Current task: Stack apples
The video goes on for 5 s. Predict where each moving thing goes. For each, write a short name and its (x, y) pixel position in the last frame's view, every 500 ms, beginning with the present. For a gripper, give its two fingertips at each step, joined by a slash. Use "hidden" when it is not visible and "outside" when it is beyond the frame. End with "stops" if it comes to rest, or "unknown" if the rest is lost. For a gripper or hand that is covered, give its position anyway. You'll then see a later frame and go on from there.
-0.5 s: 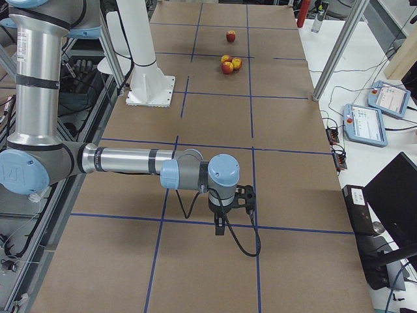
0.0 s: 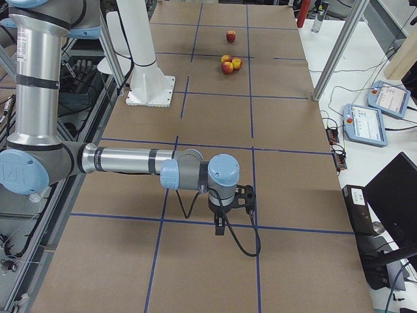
red and yellow apple: (231, 36) (231, 36) (231, 36) (231, 36) (231, 36) (231, 36) (231, 36) (232, 36) (236, 34) (239, 38) (236, 46)
right gripper: outside outside outside (238, 24)/(238, 20) (234, 34)/(234, 29) (232, 36)/(232, 32) (230, 38)/(231, 34) (230, 39)/(231, 35) (235, 37)/(235, 33) (238, 41)/(238, 37) (235, 49)/(235, 45)

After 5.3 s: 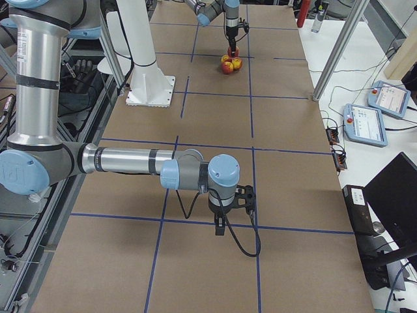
right gripper: (233, 55)/(233, 50) (232, 56)/(232, 52) (231, 58)/(231, 53) (230, 59)/(231, 54) (232, 58)/(232, 52) (237, 49)/(237, 44) (245, 23)/(245, 19) outside outside outside outside

